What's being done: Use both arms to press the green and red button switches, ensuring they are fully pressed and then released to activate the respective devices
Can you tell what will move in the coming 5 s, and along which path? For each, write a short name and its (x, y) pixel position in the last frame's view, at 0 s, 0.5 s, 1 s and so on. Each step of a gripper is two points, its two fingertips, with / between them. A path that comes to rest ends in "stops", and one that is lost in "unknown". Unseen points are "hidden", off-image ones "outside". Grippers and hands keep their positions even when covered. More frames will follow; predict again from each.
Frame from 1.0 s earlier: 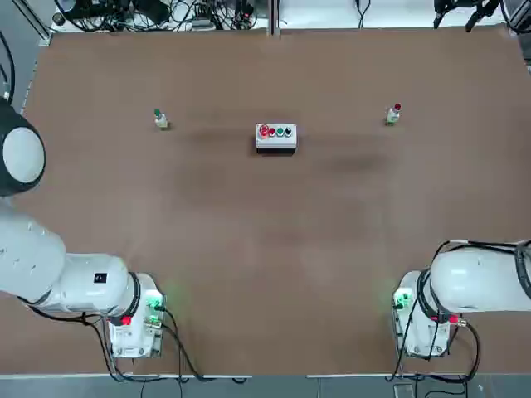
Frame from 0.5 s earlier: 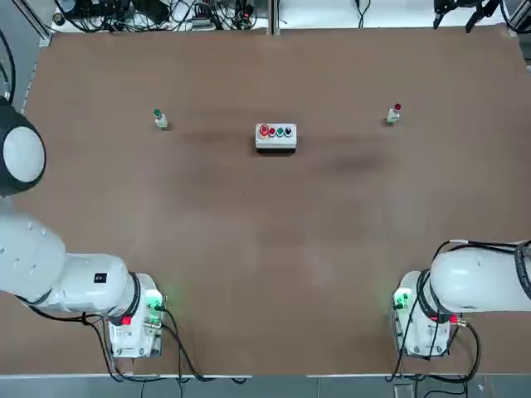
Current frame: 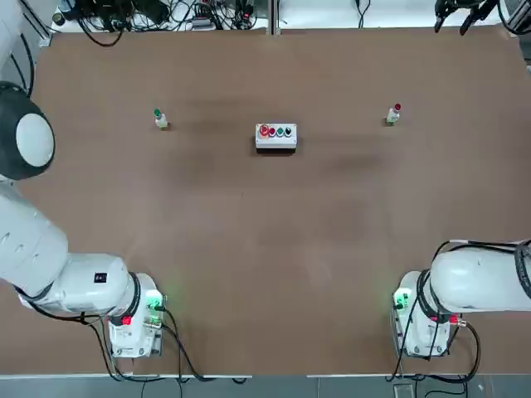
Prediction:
left gripper: (111, 31)/(129, 30) (132, 60)/(141, 60) (145, 84)/(148, 83) (151, 102)/(153, 101) (155, 112)/(157, 112) (157, 115)/(159, 115) stops
right gripper: (436, 32)/(462, 35) (428, 42)/(431, 43) (416, 71)/(418, 71) (409, 87)/(412, 88) (403, 97)/(405, 97) (400, 98)/(402, 98) (399, 98)/(402, 98) (399, 99)/(402, 99) stops

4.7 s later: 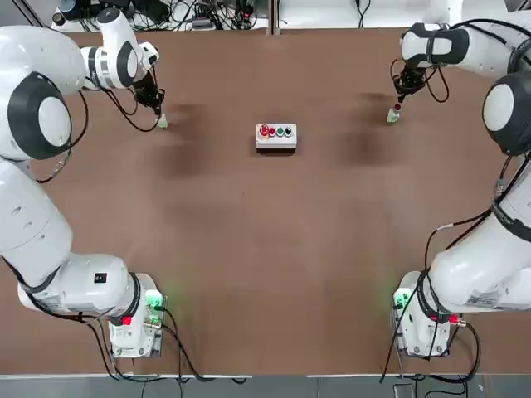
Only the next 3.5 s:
left gripper: (158, 117)/(160, 116) (158, 116)/(160, 116) (157, 113)/(159, 112) (147, 94)/(153, 93) (128, 59)/(142, 58) (112, 32)/(133, 31) outside outside
right gripper: (398, 102)/(402, 103) (399, 101)/(402, 102) (401, 99)/(404, 99) (404, 91)/(411, 92) (404, 82)/(421, 84) (408, 70)/(434, 73) (427, 50)/(456, 51) (443, 33)/(475, 32)

